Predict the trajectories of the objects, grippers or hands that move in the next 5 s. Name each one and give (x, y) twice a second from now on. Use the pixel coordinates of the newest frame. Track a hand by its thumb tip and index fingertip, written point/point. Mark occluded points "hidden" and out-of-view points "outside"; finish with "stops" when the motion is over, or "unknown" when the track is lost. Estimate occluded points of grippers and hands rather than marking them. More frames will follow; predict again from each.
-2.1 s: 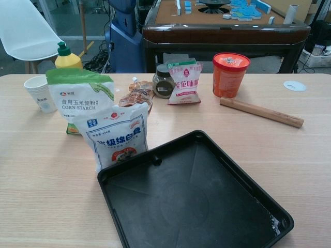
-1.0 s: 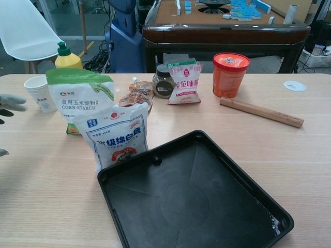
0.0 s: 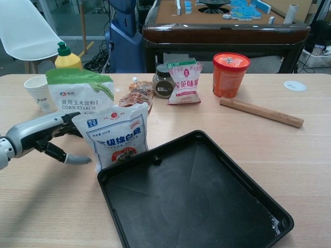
white sugar bag with blue print: (116, 137) (116, 137) (116, 137) (114, 132) (112, 114) (124, 116) (133, 129) (129, 141) (123, 146) (118, 148) (113, 144)
left robot hand: (90, 160)/(105, 116) (106, 162)/(117, 120) (117, 161)/(122, 124) (119, 152)/(118, 121) (114, 133)/(117, 98) (120, 134)/(132, 103) (125, 143)/(143, 116) (119, 145)/(141, 127) (114, 146)/(134, 133) (110, 148)/(128, 136) (104, 144)/(124, 133)

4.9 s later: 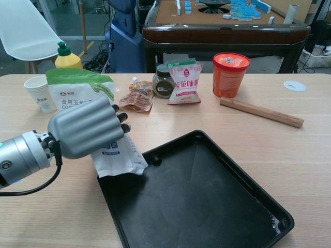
white sugar bag with blue print: (113, 144) (111, 146) (115, 131) (110, 117) (107, 120) (112, 127) (116, 136) (118, 139) (118, 139) stops
left robot hand: (105, 144)/(124, 132) (102, 145)/(122, 134) (108, 145)/(123, 119) (109, 135)/(114, 100) (108, 137)/(109, 101) (114, 142)/(117, 106) (116, 148)/(127, 110) (116, 151)/(130, 106) (112, 148)/(128, 100) (106, 140)/(123, 88) (97, 123)/(117, 70)

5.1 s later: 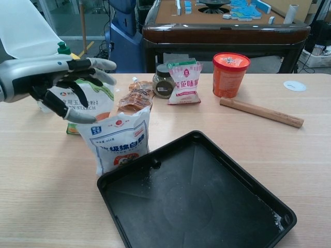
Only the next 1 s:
left robot hand: (96, 120)/(116, 66) (20, 83)/(35, 22) outside

